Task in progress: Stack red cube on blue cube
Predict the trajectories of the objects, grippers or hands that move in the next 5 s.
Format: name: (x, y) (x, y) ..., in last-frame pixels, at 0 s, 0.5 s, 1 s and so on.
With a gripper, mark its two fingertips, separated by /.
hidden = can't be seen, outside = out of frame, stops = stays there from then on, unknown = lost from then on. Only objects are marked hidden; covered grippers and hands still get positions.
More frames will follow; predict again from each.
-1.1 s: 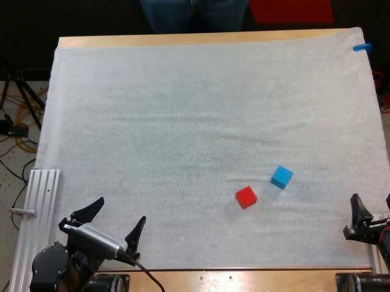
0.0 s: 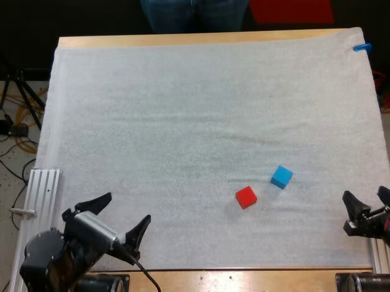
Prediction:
red cube: (246, 197) (246, 197) (246, 197) (246, 197) (246, 197) (246, 197) hidden hidden hidden hidden (282, 171)
robot's left gripper: (111, 199)/(147, 217) (148, 200)/(173, 235) (151, 201)/(175, 236) stops
robot's right gripper: (345, 197)/(380, 186) (317, 194)/(344, 173) (273, 201)/(292, 175) (253, 197)/(270, 175) (239, 201)/(256, 181) (238, 206)/(254, 188) (238, 190)/(248, 179) (259, 163)/(272, 152) (279, 163)/(293, 155) (277, 173)/(292, 165) (277, 175)/(291, 168)

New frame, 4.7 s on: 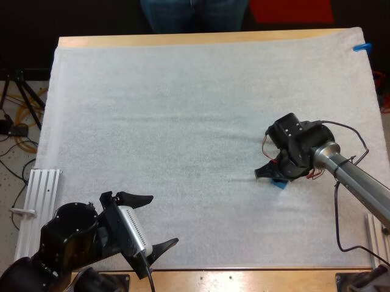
robot's left gripper: (152, 201)/(176, 237) (152, 201)/(176, 237) (152, 201)/(176, 237) (154, 186)/(181, 219) (109, 145)/(146, 157) (84, 141)/(126, 150) (66, 167)/(115, 180) (71, 214)/(118, 228) (85, 224)/(128, 236) (88, 199)/(130, 211) (92, 200)/(132, 211)
robot's right gripper: (277, 175)/(291, 168) (275, 176)/(293, 167) (273, 171)/(299, 158) (281, 162)/(309, 148) (319, 147)/(350, 137) (358, 136)/outside (373, 167)/outside (372, 200)/outside (368, 203)/outside (358, 195)/outside (353, 204)/outside

